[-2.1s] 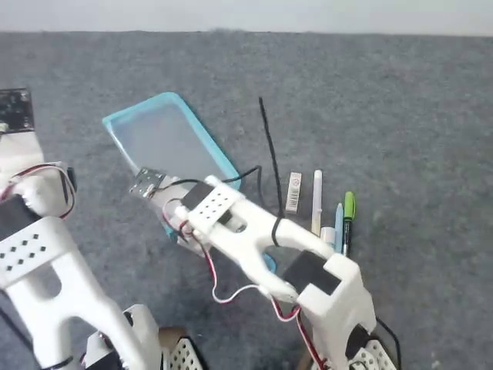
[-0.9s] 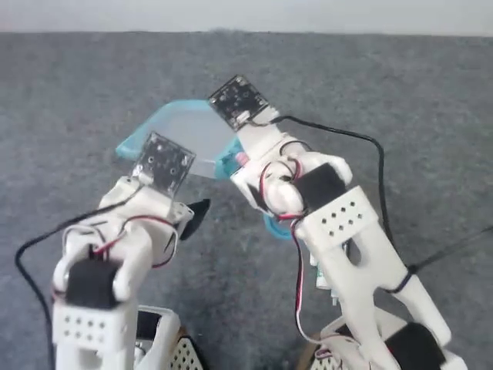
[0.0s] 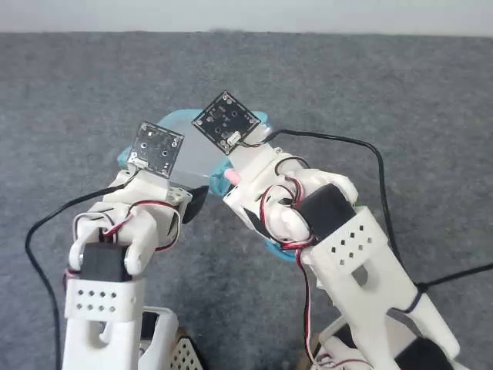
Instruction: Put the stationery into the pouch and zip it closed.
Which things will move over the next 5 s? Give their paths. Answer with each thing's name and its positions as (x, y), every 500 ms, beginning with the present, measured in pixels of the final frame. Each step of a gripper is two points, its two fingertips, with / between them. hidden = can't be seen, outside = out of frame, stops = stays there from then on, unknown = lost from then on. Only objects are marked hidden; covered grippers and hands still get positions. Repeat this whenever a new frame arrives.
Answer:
translucent zip pouch with blue trim: (193, 150) (191, 153) (194, 145) (197, 137) (192, 135) (190, 126) (200, 125) (182, 114) (195, 127) (216, 146) (216, 150)
left gripper: (158, 176)/(209, 186) (165, 183)/(220, 196) (158, 178)/(212, 187) (152, 172)/(205, 179) (164, 172)/(218, 183) (157, 158)/(208, 165) (152, 156)/(199, 160) (123, 145)/(163, 140) (135, 140)/(179, 135) (159, 136)/(210, 134) (96, 146)/(136, 116)
right gripper: (236, 183)/(241, 178) (235, 180)/(240, 175) (236, 182)/(241, 177) (237, 184)/(242, 178) (235, 187)/(239, 181) (237, 199)/(241, 194) (238, 208)/(242, 203) (241, 221)/(247, 214) (256, 218)/(271, 204) (273, 210)/(299, 189) (273, 210)/(299, 189)

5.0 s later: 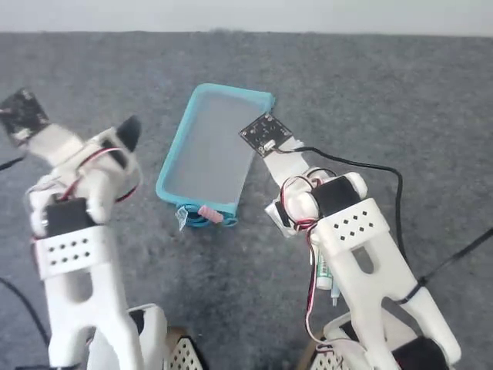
translucent zip pouch with blue trim: (216, 150) (216, 150) (216, 150) (219, 150) (250, 139) (254, 143) (257, 146) (257, 146) (257, 146) (256, 144) (258, 126)
left gripper: (96, 146)/(136, 116) (42, 189)/(71, 174) (27, 197)/(54, 180) (25, 195)/(51, 178) (31, 193)/(58, 174) (33, 193)/(60, 175) (34, 192)/(62, 174) (36, 190)/(65, 172) (35, 185)/(63, 167) (50, 173)/(81, 158) (59, 158)/(97, 146)
right gripper: (273, 210)/(299, 189) (203, 219)/(223, 197) (194, 220)/(208, 205) (206, 216)/(212, 210) (302, 143)/(308, 140) (309, 171)/(322, 160) (315, 195)/(331, 177) (316, 205)/(324, 183) (314, 212)/(319, 191) (316, 208)/(319, 201) (317, 156)/(321, 150)

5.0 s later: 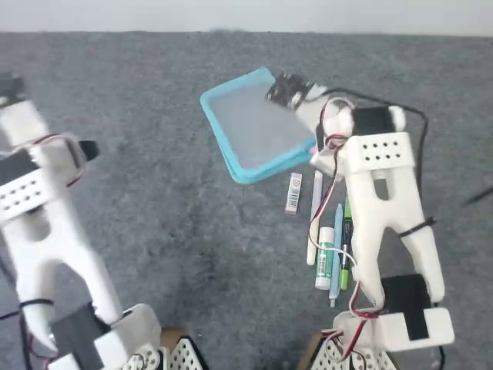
translucent zip pouch with blue trim: (258, 126) (263, 124) (261, 123) (308, 117) (308, 125) (294, 138) (291, 143) (291, 145) (292, 148) (293, 157) (274, 153)
left gripper: (59, 158)/(97, 146) (164, 126)/(207, 126) (221, 156)/(258, 167) (240, 163)/(274, 178) (206, 162)/(245, 171) (161, 163)/(206, 163) (162, 158)/(218, 161) (178, 153)/(239, 160) (192, 154)/(249, 166) (208, 160)/(245, 169) (207, 156)/(216, 159)
right gripper: (317, 156)/(321, 150) (307, 137)/(312, 132) (288, 112)/(293, 108) (261, 125)/(267, 120) (258, 147)/(264, 142) (262, 169)/(267, 164) (268, 185)/(273, 180) (261, 198)/(267, 192) (262, 203)/(267, 197) (262, 219)/(268, 213) (272, 214)/(277, 209)

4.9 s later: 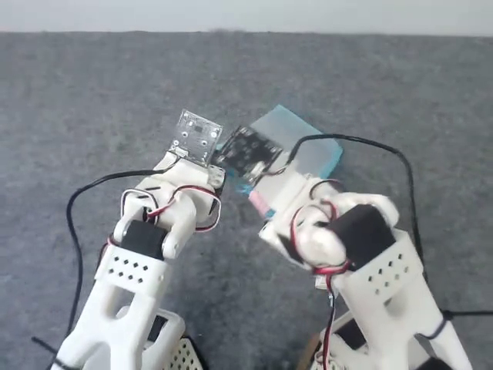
translucent zip pouch with blue trim: (279, 154) (254, 150) (254, 153) (254, 156) (225, 147) (214, 144) (207, 144) (199, 143) (192, 142) (190, 142) (195, 140)
green and black marker: hidden (347, 240) hidden hidden (347, 240) (347, 240) (346, 240) (346, 240) (346, 240) (350, 228) (333, 221)
left gripper: (212, 158)/(222, 161) (186, 150)/(193, 151) (191, 157)/(198, 159) (196, 165)/(204, 167) (169, 165)/(178, 166) (159, 165)/(168, 166) (155, 168)/(163, 168) (150, 170)/(158, 170) (146, 172)/(154, 172) (145, 174)/(153, 173) (150, 174)/(158, 174)
right gripper: (267, 217)/(272, 212) (295, 203)/(299, 197) (294, 211)/(299, 205) (294, 219)/(298, 213) (295, 207)/(299, 201) (295, 203)/(299, 197) (307, 212)/(314, 207) (321, 223)/(334, 219) (336, 234)/(354, 232) (346, 228)/(358, 226) (330, 223)/(337, 220)

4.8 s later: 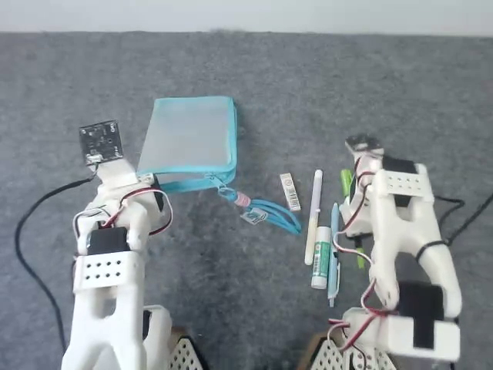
translucent zip pouch with blue trim: (190, 142) (202, 138) (211, 135) (211, 135) (211, 135) (220, 139) (229, 143) (232, 140) (233, 143) (227, 147) (226, 148)
green and black marker: (354, 219) (301, 225) (259, 229) (254, 221) (250, 214) (256, 201) (263, 189) (251, 171) (214, 139) (205, 133) (205, 133)
left gripper: (145, 174)/(153, 173) (158, 174)/(166, 174) (169, 174)/(176, 174) (169, 174)/(176, 174) (169, 174)/(176, 174) (182, 178)/(189, 179) (194, 181)/(202, 183) (198, 181)/(206, 183) (198, 182)/(206, 184) (180, 181)/(188, 183) (176, 181)/(183, 183)
right gripper: (350, 221)/(358, 219) (298, 227)/(305, 222) (256, 230)/(262, 224) (254, 226)/(260, 220) (253, 221)/(259, 215) (258, 208)/(265, 202) (264, 196)/(270, 189) (252, 178)/(259, 172) (248, 161)/(264, 149) (297, 198)/(318, 189) (323, 224)/(342, 218)

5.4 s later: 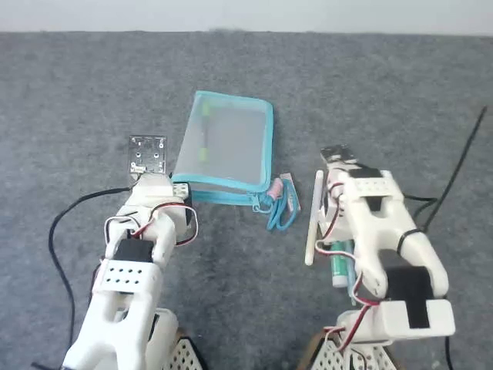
light blue pen: (349, 253) (359, 212) (369, 210) (370, 210) (371, 211) (371, 211) (371, 211) (371, 211) (369, 210) (354, 215) (300, 251)
green and white glue stick: (338, 257) (340, 206) (347, 212) (347, 212) (347, 212) (347, 212) (347, 212) (347, 212) (343, 210) (337, 208) (337, 208)
right gripper: (336, 240)/(354, 236) (340, 193)/(360, 190) (357, 187)/(377, 185) (359, 212)/(380, 210) (357, 231)/(378, 228) (362, 211)/(384, 206) (367, 216)/(387, 211) (368, 223)/(382, 218) (366, 219)/(375, 216) (350, 217)/(356, 213) (283, 243)/(289, 237)

